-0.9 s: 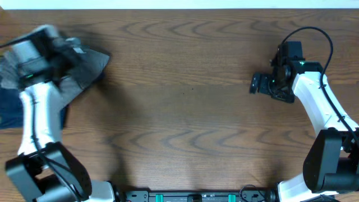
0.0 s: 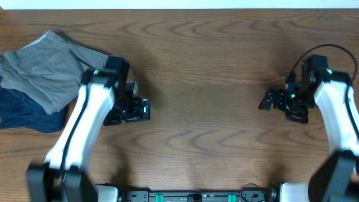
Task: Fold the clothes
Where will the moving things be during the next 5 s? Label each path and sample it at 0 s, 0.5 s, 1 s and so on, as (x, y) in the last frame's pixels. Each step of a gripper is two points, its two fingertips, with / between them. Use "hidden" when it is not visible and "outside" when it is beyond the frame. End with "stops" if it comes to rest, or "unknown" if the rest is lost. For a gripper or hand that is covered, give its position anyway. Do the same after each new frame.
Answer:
robot's left gripper: (122, 121)/(149, 119) (102, 117)/(133, 117) (98, 123)/(129, 123) (97, 123)/(129, 123) (97, 123)/(129, 123) (97, 123)/(129, 123) (97, 123)/(129, 123) (97, 123)/(129, 123) (97, 124)/(129, 124) (95, 127)/(124, 123) (97, 114)/(128, 115)
robot's right gripper: (260, 107)/(285, 117) (283, 107)/(315, 115) (278, 138)/(309, 147) (277, 140)/(307, 150) (267, 123)/(300, 123) (261, 110)/(293, 108) (258, 114)/(289, 111) stops

